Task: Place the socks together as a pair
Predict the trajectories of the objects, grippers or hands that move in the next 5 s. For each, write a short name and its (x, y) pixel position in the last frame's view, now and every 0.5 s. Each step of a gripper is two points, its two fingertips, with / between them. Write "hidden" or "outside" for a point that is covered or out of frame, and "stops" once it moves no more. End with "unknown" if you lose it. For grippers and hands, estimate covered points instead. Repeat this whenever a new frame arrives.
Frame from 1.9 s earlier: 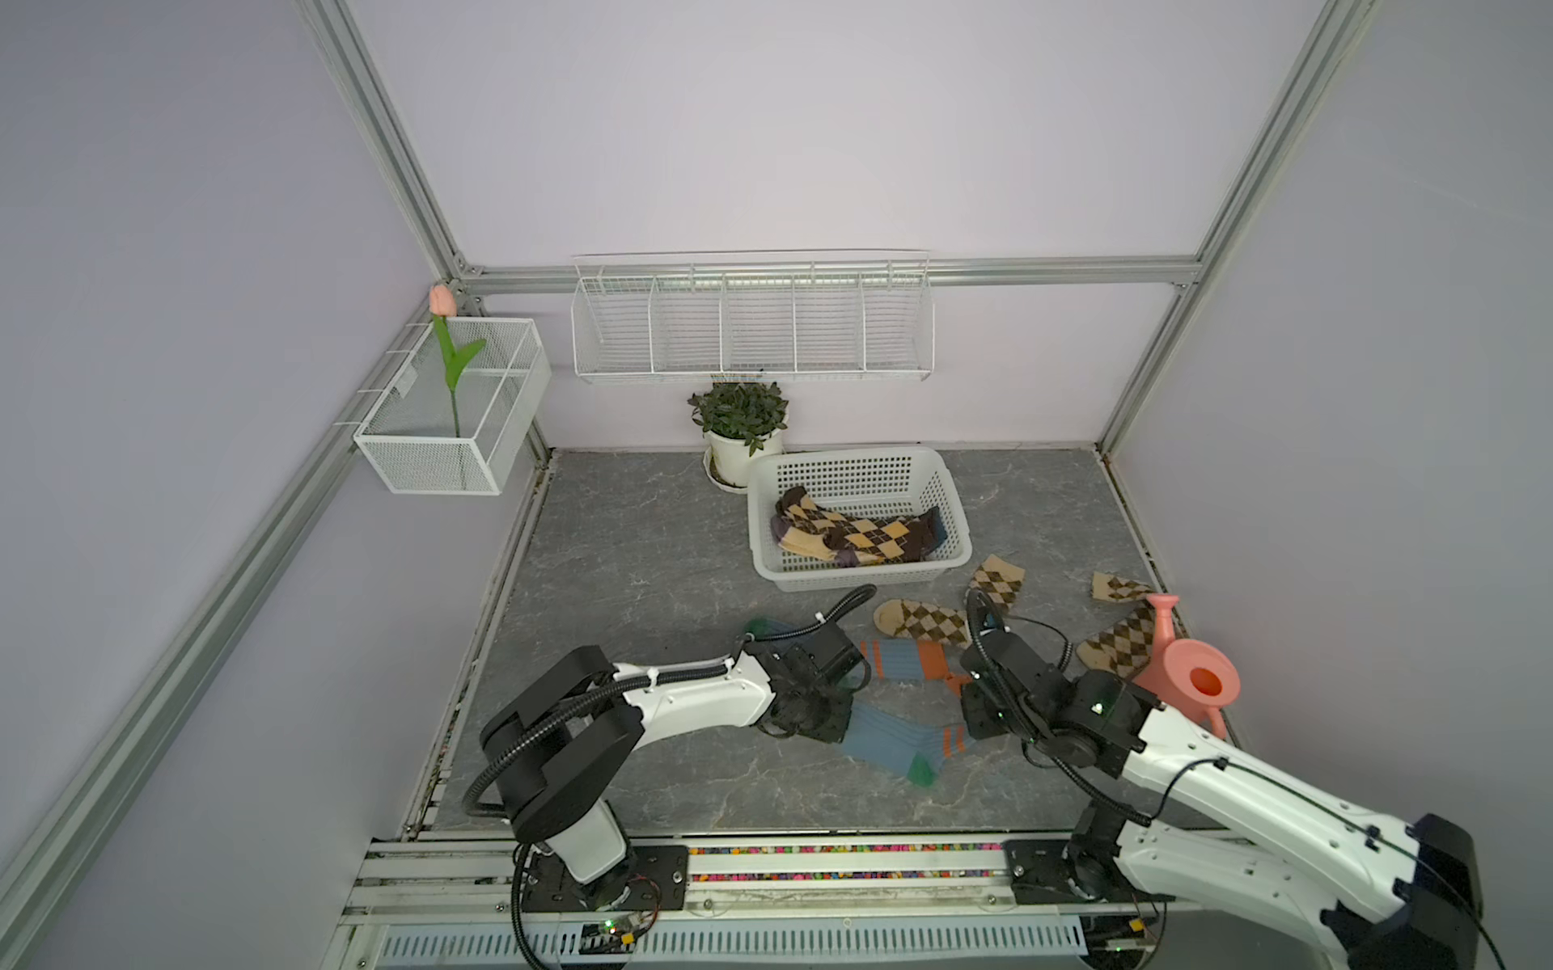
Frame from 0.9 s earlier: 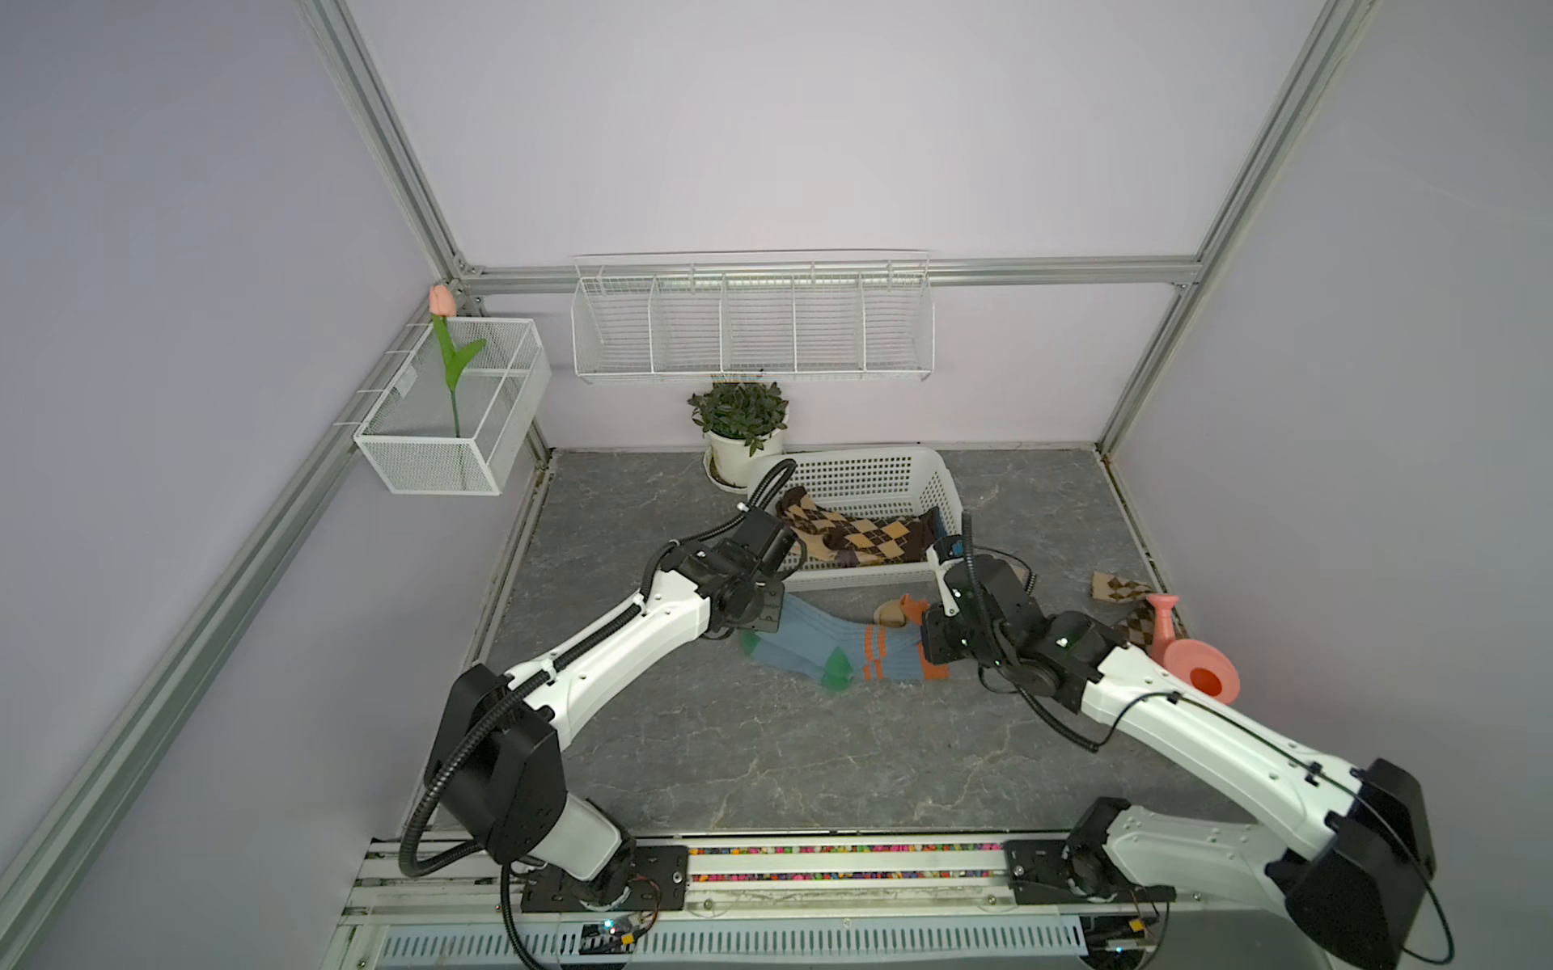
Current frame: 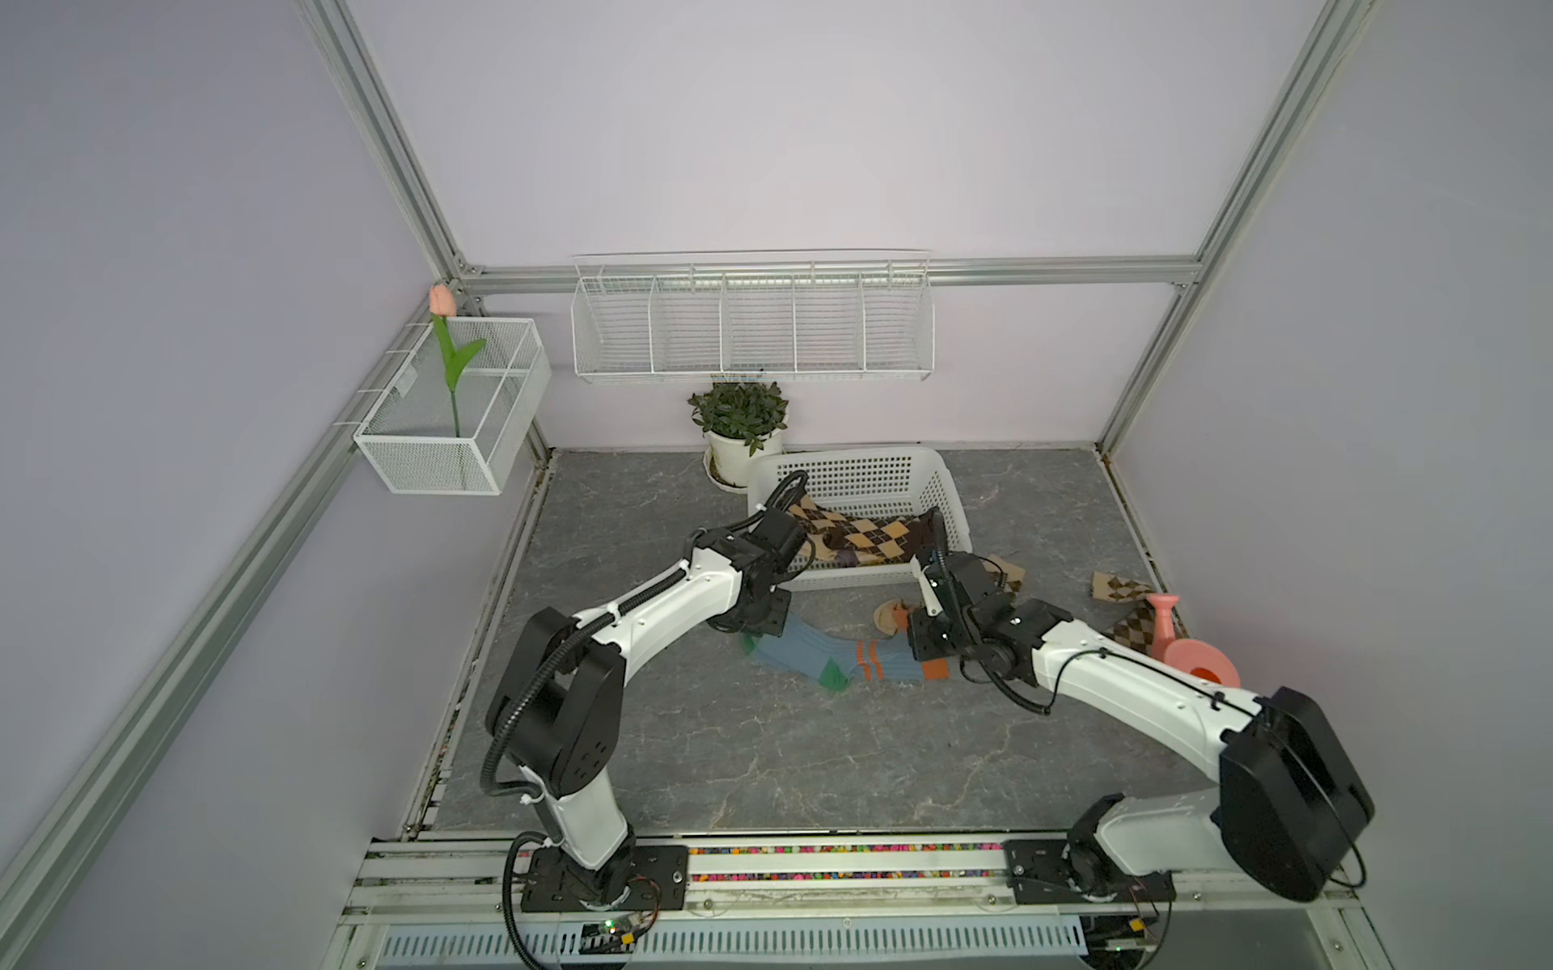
blue sock with orange cuff: (840, 652) (840, 655) (840, 658) (838, 661) (834, 663) (832, 665) (832, 667) (842, 679) (854, 689) stops
blue sock with orange cuff: (844, 657) (844, 657) (843, 658) (838, 661) (834, 663) (832, 665) (832, 667) (842, 679) (854, 689) stops
white plastic basket: (857, 514) (857, 514) (854, 515) (844, 522) (837, 529) (831, 534) stops
robot's left gripper: (756, 624)/(757, 624) (746, 628)/(771, 634) (746, 624)/(776, 631) (753, 639)/(770, 642) (743, 649)/(771, 654) (723, 653)/(756, 657) (702, 672)/(745, 673) (713, 669)/(749, 666) (731, 668)/(766, 665) (759, 647)/(778, 645) (779, 679)/(779, 679)
robot's right gripper: (910, 627)/(919, 626) (913, 645)/(930, 643) (920, 635)/(940, 632) (927, 658)/(961, 654) (913, 664)/(935, 662) (917, 666)/(924, 665) (919, 669)/(926, 669) (926, 688)/(932, 687) (943, 700)/(948, 700) stops

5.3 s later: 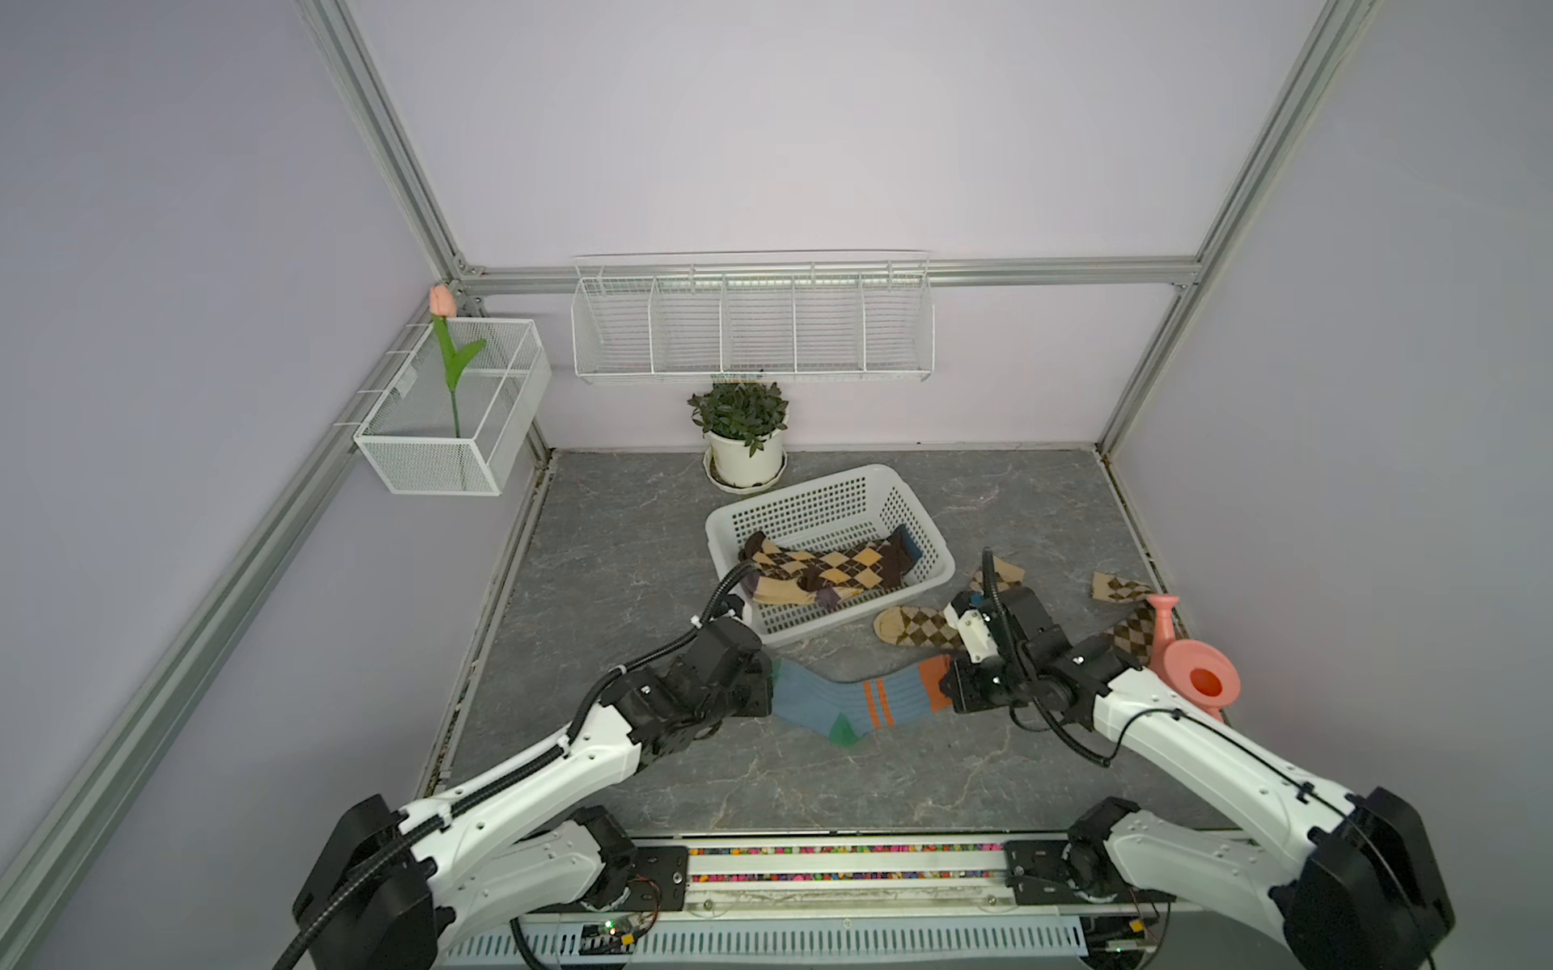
blue sock with orange cuff: (857, 698) (850, 649) (837, 571) (831, 556) (826, 557) (821, 558) (825, 545) (832, 529) (837, 517) stops
blue sock with orange cuff: (857, 698) (850, 649) (837, 571) (831, 556) (826, 557) (821, 558) (825, 546) (832, 531) (837, 519) stops
white plastic basket: (827, 550) (828, 550) (830, 550) (830, 550) (830, 550) (830, 550) (835, 539) (842, 524) (847, 512) stops
robot's left gripper: (764, 677)/(764, 677) (780, 630)/(780, 630) (762, 538)/(763, 538) (763, 532)/(764, 532) (756, 545)/(758, 544) (718, 523)/(754, 519) (713, 586)/(750, 581) (707, 536)/(747, 530) (748, 565)/(787, 563) (813, 600)/(850, 604) (834, 597)/(871, 601)
robot's right gripper: (942, 686)/(945, 686) (924, 626)/(926, 625) (906, 545)/(909, 545) (886, 518)/(888, 518) (880, 523)/(883, 523) (899, 518)/(922, 515) (928, 545)/(944, 544) (925, 537)/(933, 537) (941, 531)/(960, 535) (1021, 586)/(1058, 592) (1062, 676)/(1102, 690)

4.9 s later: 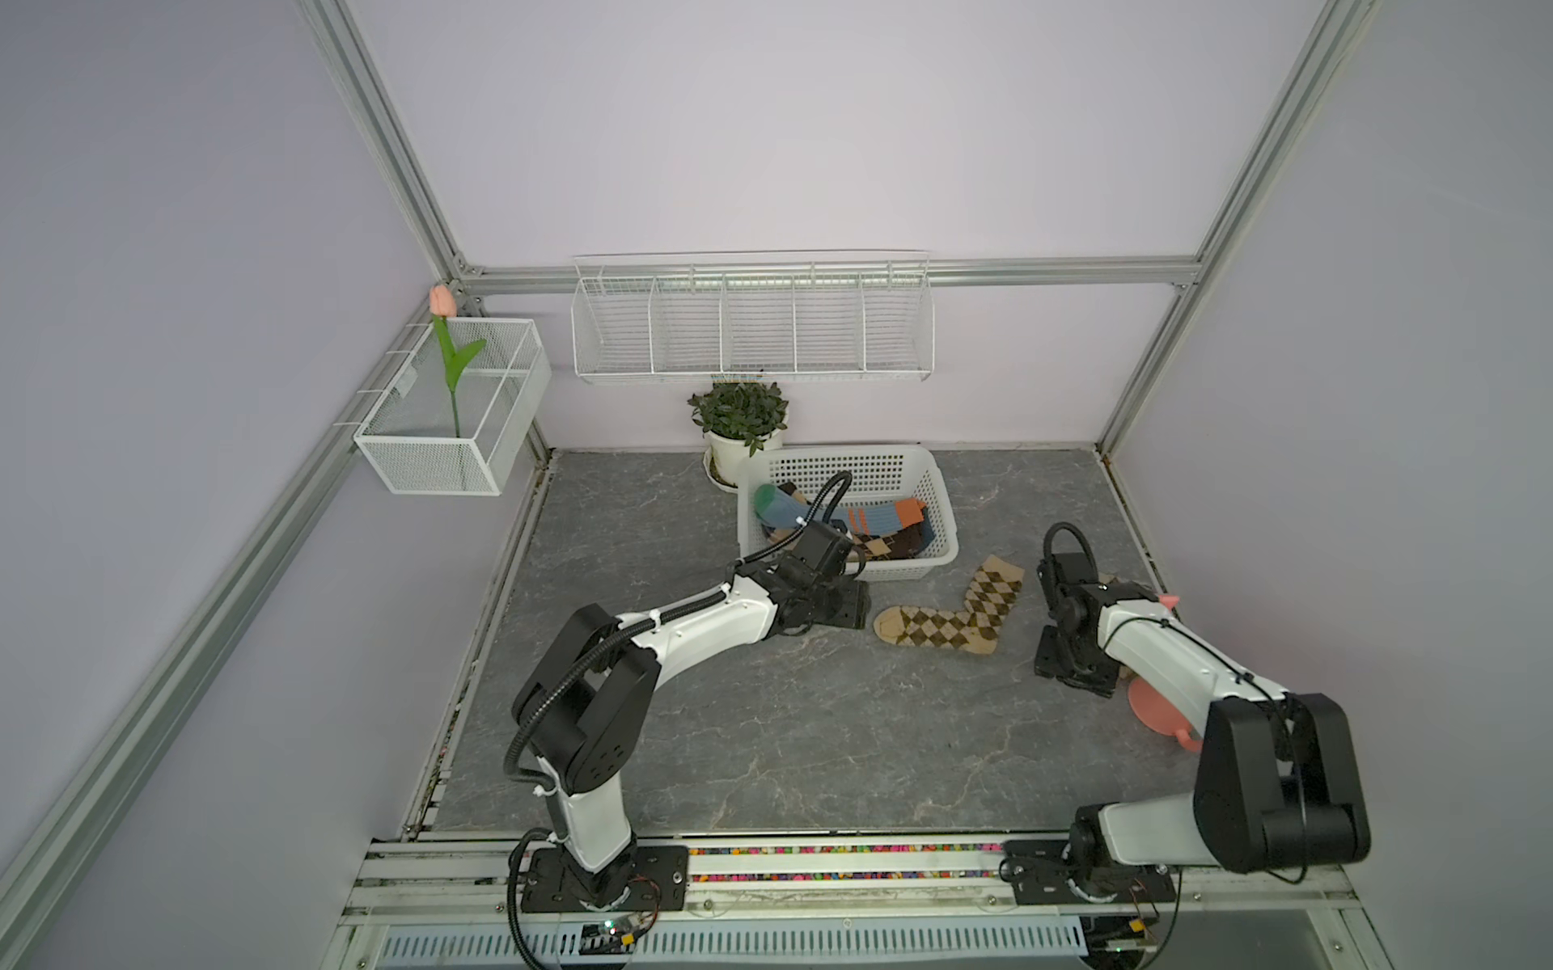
tan argyle sock: (1123, 623) (1123, 630) (1115, 628) (1109, 628) (1109, 628) (1107, 626) (1035, 627) (955, 638) (898, 658) (878, 664) (878, 667)
robot's left gripper: (834, 601)/(870, 606) (838, 596)/(874, 601) (834, 593)/(869, 599) (828, 588)/(863, 593) (812, 575)/(848, 580) (806, 579)/(841, 583) (785, 594)/(821, 599) (745, 631)/(782, 634) (726, 644)/(765, 645) (762, 656)/(797, 660) (799, 653)/(814, 656)
robot's right gripper: (1056, 671)/(1095, 684) (1067, 655)/(1098, 670) (1055, 641)/(1058, 642) (1058, 629)/(1094, 644) (1054, 640)/(1084, 651) (1065, 640)/(1069, 641) (994, 615)/(998, 615) (863, 677)/(871, 676) (826, 627)/(850, 623) (892, 620)/(922, 611) (892, 642)/(912, 633)

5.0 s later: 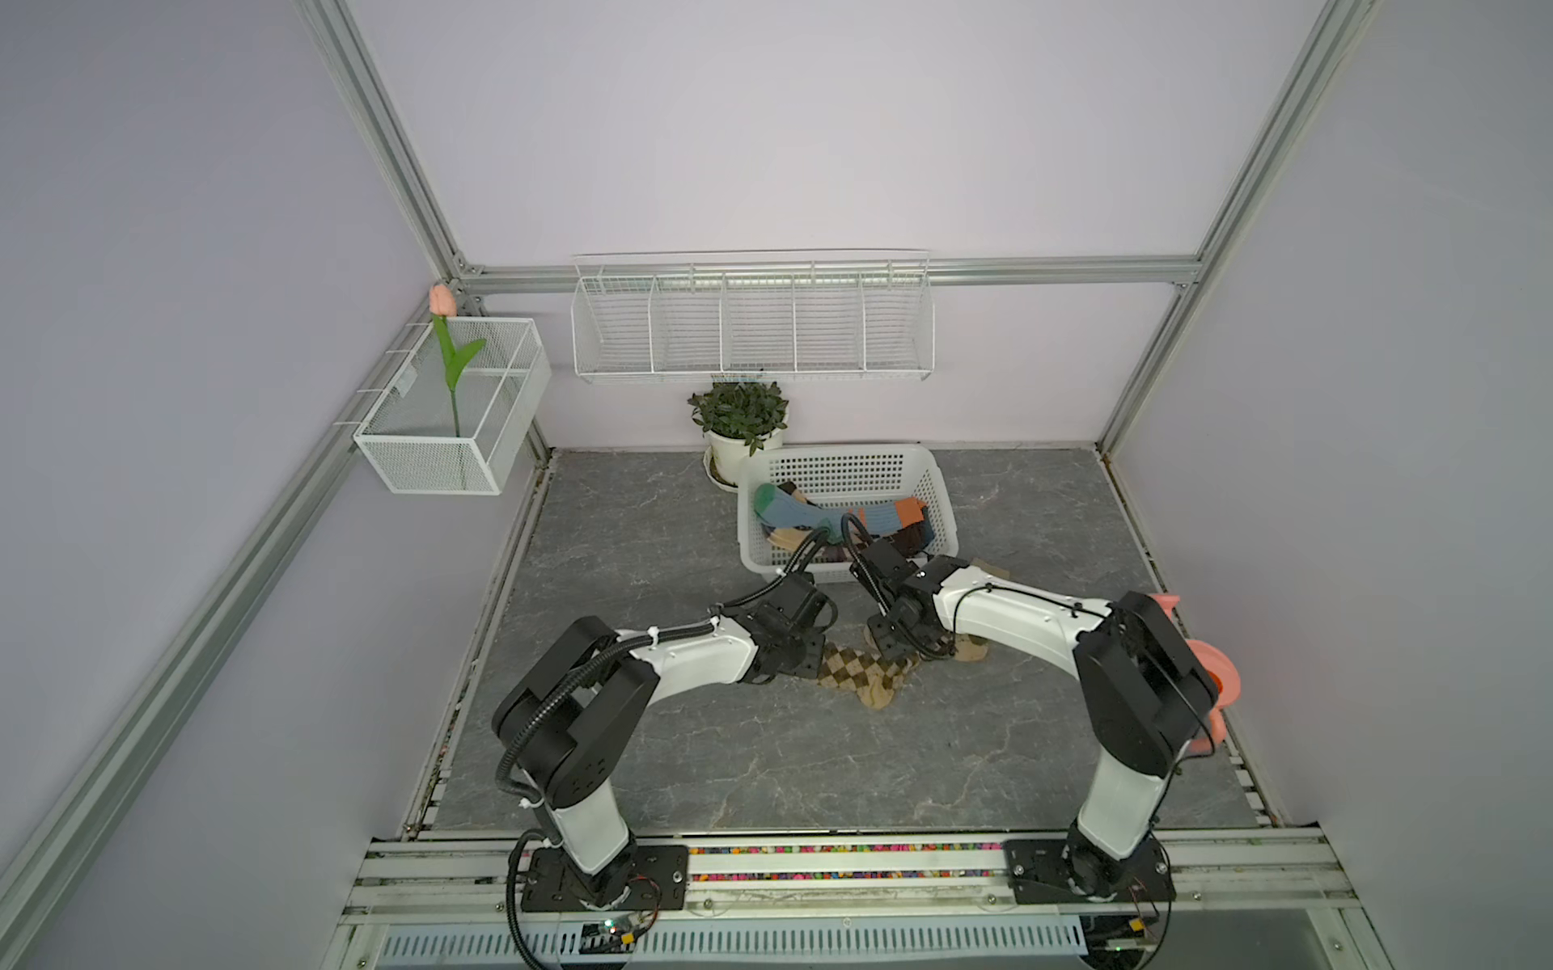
tan argyle sock: (944, 626) (944, 623) (944, 623) (944, 623) (948, 623) (952, 626) (955, 632) (956, 635) (956, 635) (945, 640) (926, 654)
tan argyle sock: (878, 667) (876, 679) (869, 723) stops
robot's left gripper: (799, 653)/(814, 656) (802, 672)/(803, 672) (779, 699)/(783, 700) (759, 670)/(797, 679) (852, 610)/(884, 619) (878, 623)/(884, 625) (860, 673)/(860, 673) (873, 664)/(899, 674) (886, 675)/(892, 678) (885, 664)/(885, 664) (873, 698)/(873, 698)
robot's right gripper: (892, 642)/(912, 633) (926, 643)/(929, 642) (957, 708)/(978, 705) (952, 669)/(981, 668) (976, 608)/(1004, 612) (996, 588)/(1022, 595) (997, 582)/(1023, 589) (1000, 587)/(1028, 595) (1004, 574)/(1032, 583) (999, 574)/(1028, 583) (981, 588)/(1011, 596)

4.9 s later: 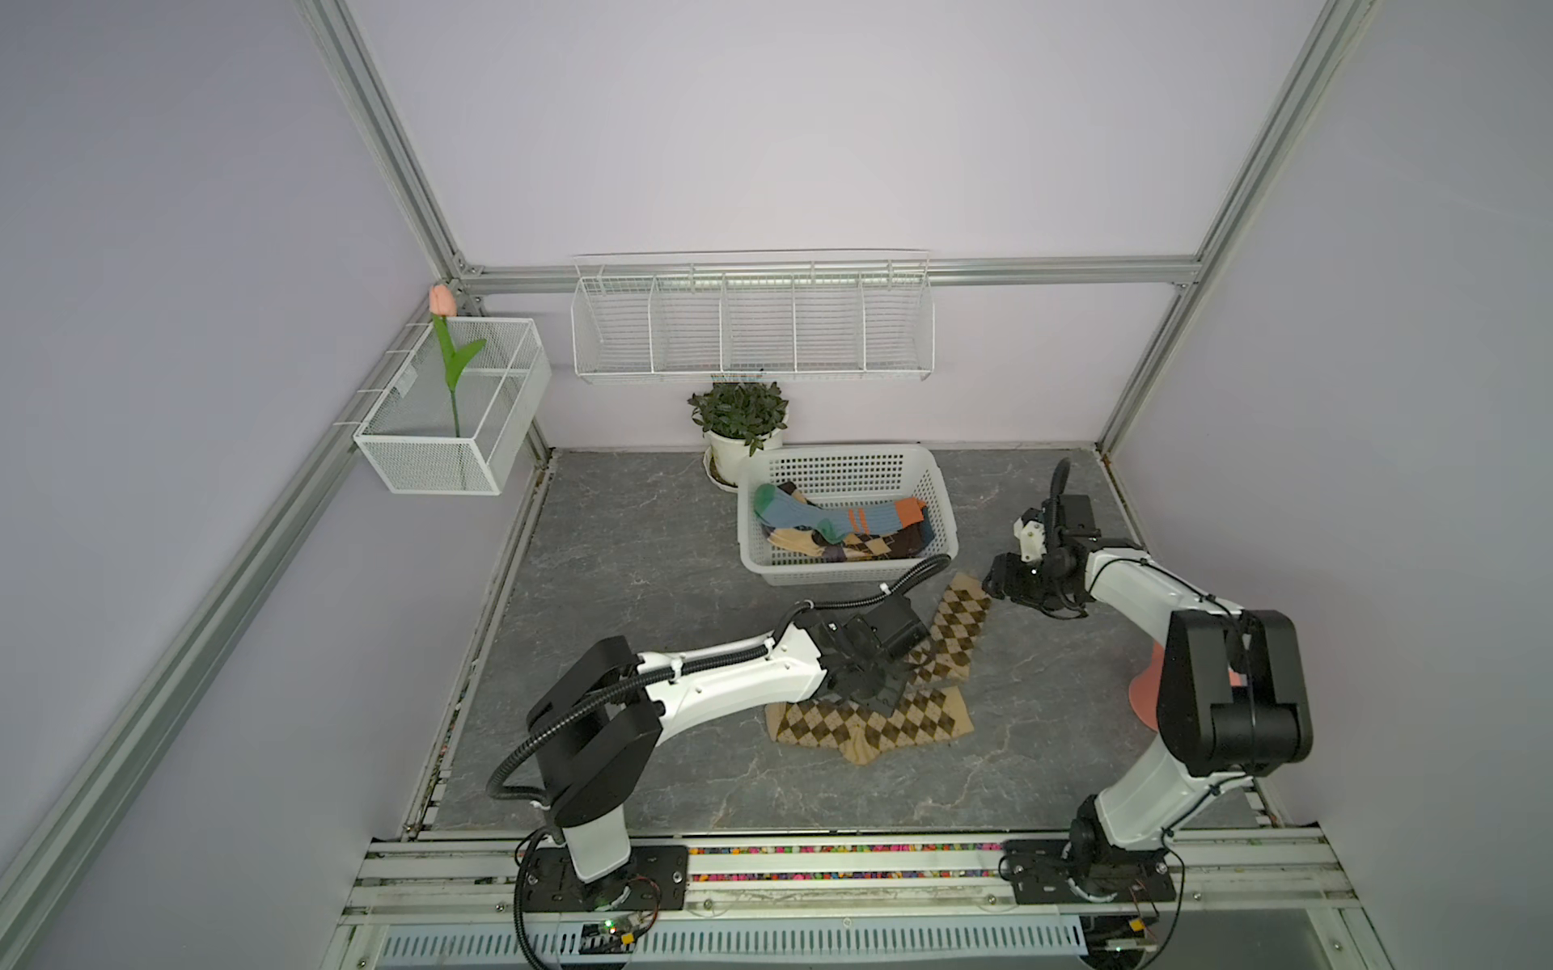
tan argyle sock: (932, 647) (902, 678) (893, 682) (889, 681) (890, 674) (881, 709) (878, 724) stops
robot's left gripper: (881, 687)/(881, 687) (856, 710)/(856, 710) (852, 721)/(853, 721) (846, 715)/(846, 715) (812, 676)/(812, 676) (795, 694)/(795, 694) (782, 706)/(782, 706) (778, 695)/(778, 695) (780, 695)/(780, 695) (743, 679)/(766, 691) (761, 675)/(795, 686)
robot's right gripper: (984, 586)/(1014, 594) (957, 605)/(988, 609) (932, 631)/(962, 632) (941, 627)/(946, 627) (964, 602)/(967, 602) (957, 687)/(960, 686) (953, 701)/(956, 701) (952, 690)/(955, 690) (951, 695)/(955, 695) (949, 694)/(978, 693) (945, 699)/(973, 699)

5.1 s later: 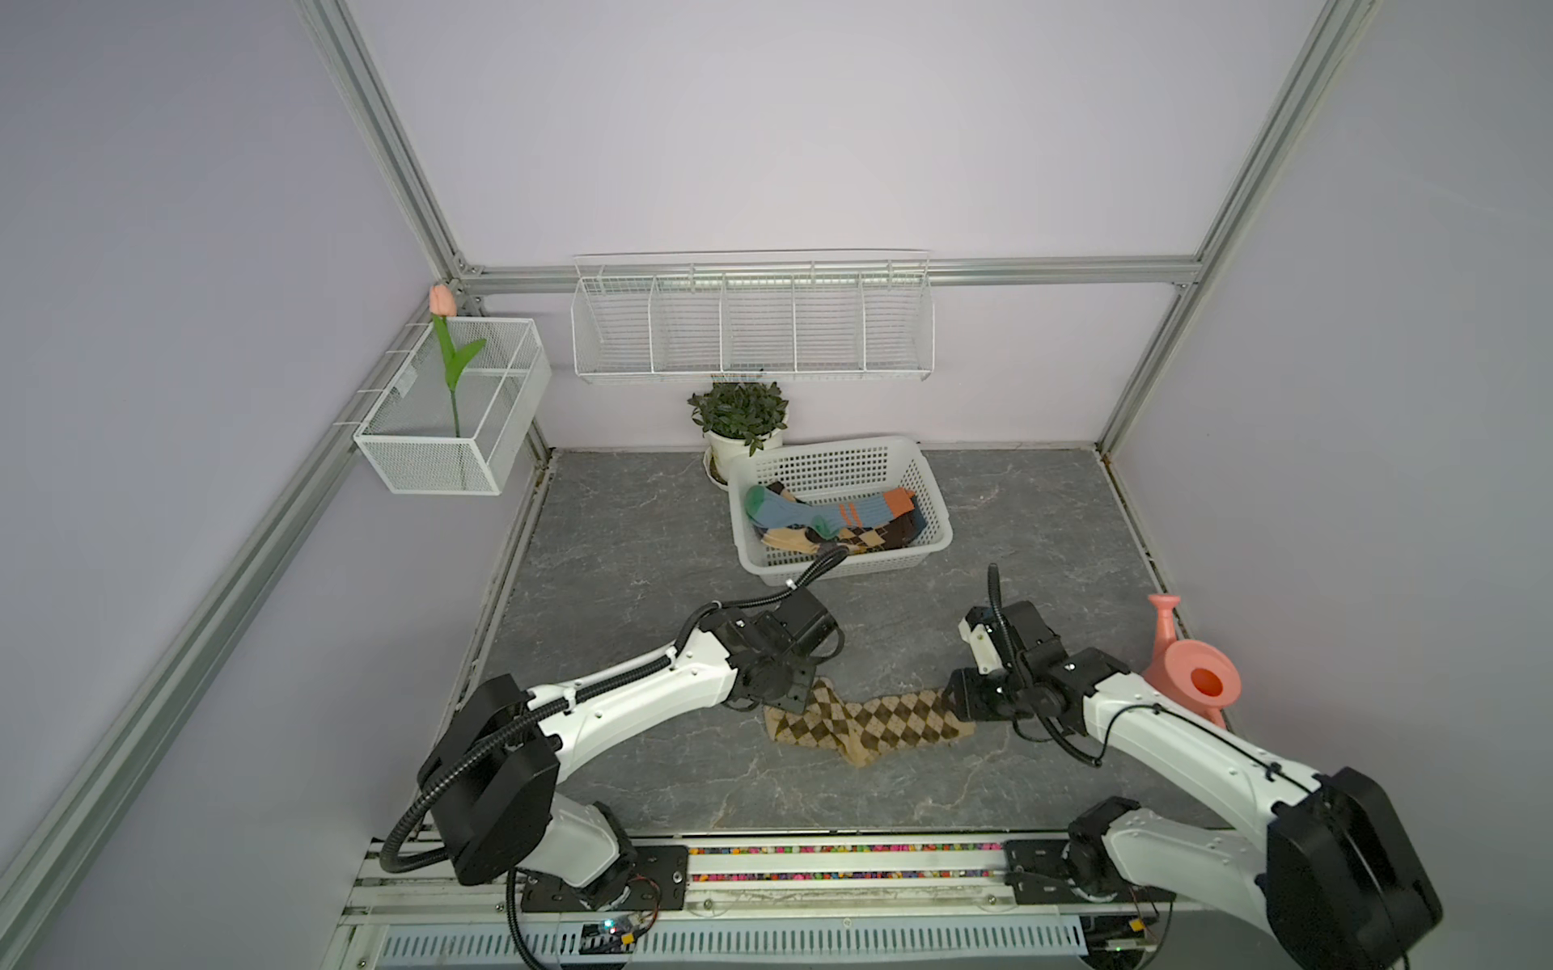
tan argyle sock: (874, 720) (871, 720) (871, 720) (869, 723) (866, 725) (862, 729) (859, 732) (858, 732) (857, 732) (857, 732) (864, 655)
tan argyle sock: (869, 723) (869, 723) (869, 723) (869, 723) (866, 726) (862, 730) (859, 735) (858, 735) (857, 735) (857, 735) (864, 657)
robot's left gripper: (767, 682)/(801, 692) (717, 661)/(751, 660) (702, 668)/(734, 659) (705, 661)/(737, 652) (713, 663)/(743, 655) (724, 699)/(756, 694) (729, 721)/(766, 716) (750, 735)/(775, 733) (765, 736)/(767, 736) (765, 728)/(766, 728) (780, 629)/(782, 629)
robot's right gripper: (943, 700)/(969, 699) (869, 678)/(895, 668) (807, 696)/(831, 673) (794, 724)/(808, 702) (799, 732)/(802, 729) (787, 767)/(797, 754) (789, 745)/(810, 724) (906, 676)/(936, 670) (929, 710)/(958, 707) (934, 717)/(938, 716) (927, 643)/(930, 642)

